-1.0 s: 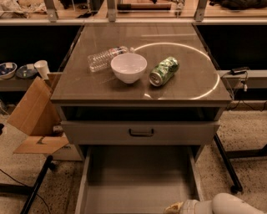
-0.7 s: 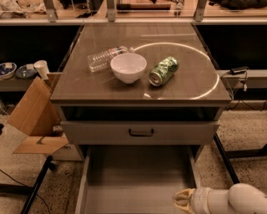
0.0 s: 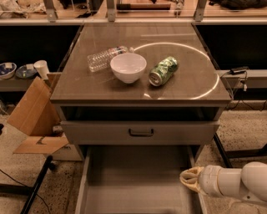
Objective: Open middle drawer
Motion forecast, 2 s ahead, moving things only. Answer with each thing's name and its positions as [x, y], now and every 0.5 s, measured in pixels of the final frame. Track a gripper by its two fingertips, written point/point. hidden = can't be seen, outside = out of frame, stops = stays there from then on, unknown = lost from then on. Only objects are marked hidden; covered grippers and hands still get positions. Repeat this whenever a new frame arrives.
robot gripper: [181, 175]/[181, 179] [184, 172]/[184, 176] [188, 169]/[188, 173] [193, 159]/[188, 187] [199, 148]/[189, 200]

